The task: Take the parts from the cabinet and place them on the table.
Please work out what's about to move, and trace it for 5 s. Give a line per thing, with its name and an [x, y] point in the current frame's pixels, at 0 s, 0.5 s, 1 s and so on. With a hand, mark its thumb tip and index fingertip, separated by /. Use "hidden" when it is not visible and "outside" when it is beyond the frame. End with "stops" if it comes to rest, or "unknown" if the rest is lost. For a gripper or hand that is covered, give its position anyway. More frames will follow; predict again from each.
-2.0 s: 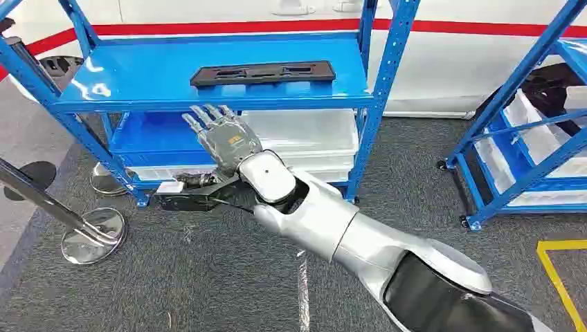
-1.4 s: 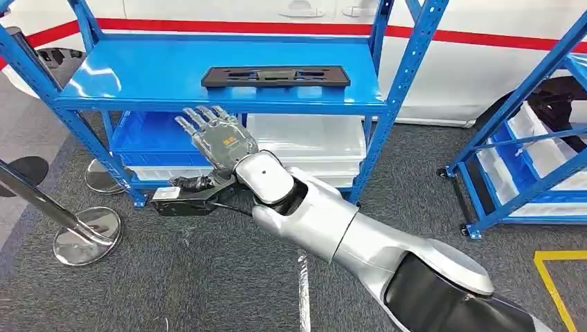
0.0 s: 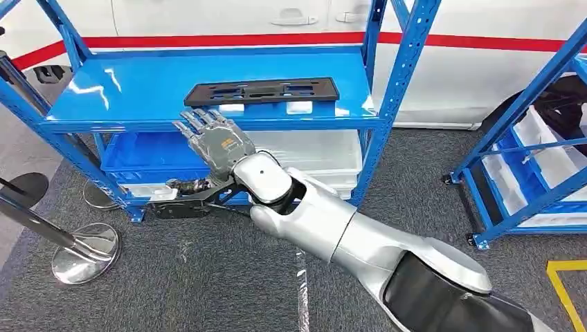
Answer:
black license plate holder: [262, 92] [272, 96] [266, 103] [275, 106] [264, 114] [271, 119] [271, 123] [271, 128] [273, 132] [274, 137] [270, 141]
right robot hand: [169, 184]/[175, 123] [183, 184]/[193, 127] [201, 183]/[211, 130] [213, 181]/[225, 131] [217, 180]/[228, 131] [226, 187]/[226, 134] [230, 188]/[228, 134] [234, 188]/[230, 135] [236, 188]/[230, 137] [236, 189]/[230, 139] [248, 190]/[244, 144]

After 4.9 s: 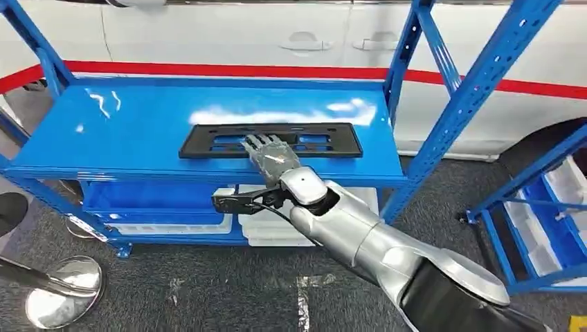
black license plate holder: [271, 140] [269, 146] [271, 151] [268, 154] [268, 158] [265, 162] [265, 156] [266, 148] [267, 140] [224, 137] [180, 134]
right robot hand: [247, 190]/[243, 143] [254, 190]/[249, 146] [262, 184]/[257, 138] [268, 184]/[262, 140] [274, 185]/[268, 143] [277, 187]/[272, 152] [277, 180]/[272, 149] [277, 171]/[271, 143] [276, 161]/[270, 138] [242, 160]/[229, 134] [208, 158]/[188, 130]

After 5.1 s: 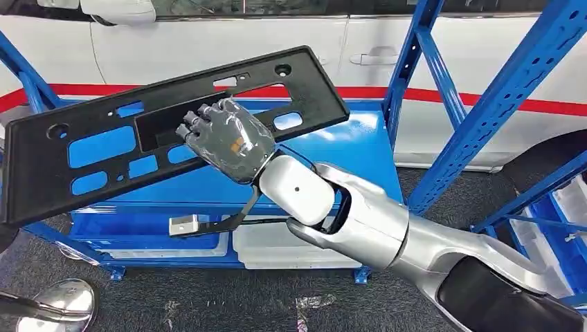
black license plate holder: [172, 134] [165, 142] [159, 150] [153, 158] [154, 158] [155, 160] [152, 162] [151, 163] [147, 165] [150, 165] [155, 162]
right robot hand: [201, 158]/[180, 129] [200, 162]/[178, 134] [198, 166]/[176, 139] [197, 171]/[174, 144] [198, 171]/[176, 144] [199, 172]/[176, 146] [195, 173]/[172, 147] [194, 174]/[172, 149] [191, 174]/[168, 149] [194, 174]/[171, 149] [200, 171]/[177, 145]

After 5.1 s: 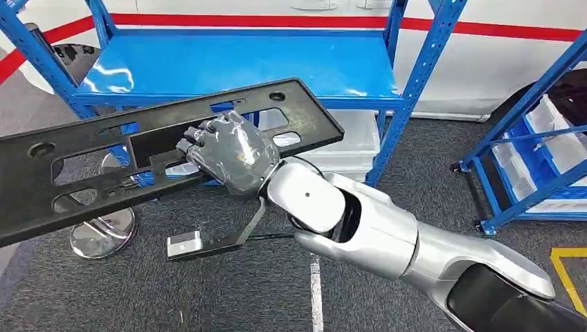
black license plate holder: [156, 161] [171, 156] [182, 153] [190, 152] [195, 152] [203, 151] [213, 141] [208, 137] [201, 138] [204, 133] [208, 130]
right robot hand: [201, 171]/[178, 145] [213, 168]/[191, 143] [222, 167]/[201, 142] [229, 167]/[208, 142] [234, 167]/[213, 142] [241, 167]/[220, 143] [248, 161]/[229, 136] [244, 157]/[225, 132] [239, 156]/[220, 131] [243, 152]/[224, 128] [247, 150]/[228, 125]

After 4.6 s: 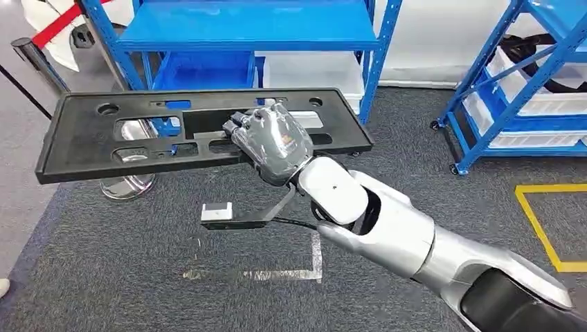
black license plate holder: [205, 132] [210, 129] [212, 129] [211, 129] [204, 128] [205, 130] [206, 131] [210, 133] [267, 80] [334, 41] [377, 25]
right robot hand: [244, 151]/[225, 127] [249, 149]/[229, 124] [249, 149]/[230, 123] [248, 149]/[228, 124] [240, 148]/[221, 123] [239, 149]/[220, 124] [239, 151]/[219, 126] [241, 153]/[221, 128] [275, 101]/[259, 75] [330, 58]/[316, 29] [371, 39]/[359, 12]
human hand on the left: outside outside outside outside outside outside [13, 58]/[8, 71] [68, 40]/[62, 53] [121, 23]/[114, 35] [179, 10]/[171, 21] outside

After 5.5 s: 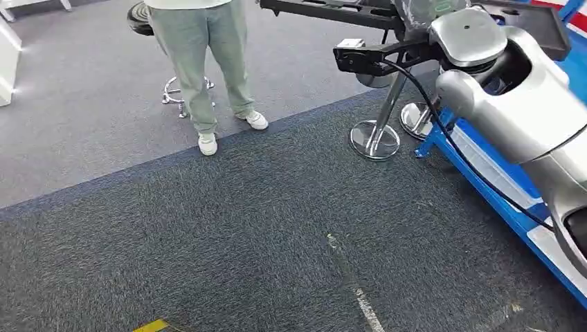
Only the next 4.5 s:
black license plate holder: [415, 13] [428, 12] [431, 23] [429, 35] [427, 34] stops
right robot hand: [407, 25]/[396, 1] [419, 24]/[407, 0] [420, 35]/[408, 8] [417, 47]/[405, 18] stops

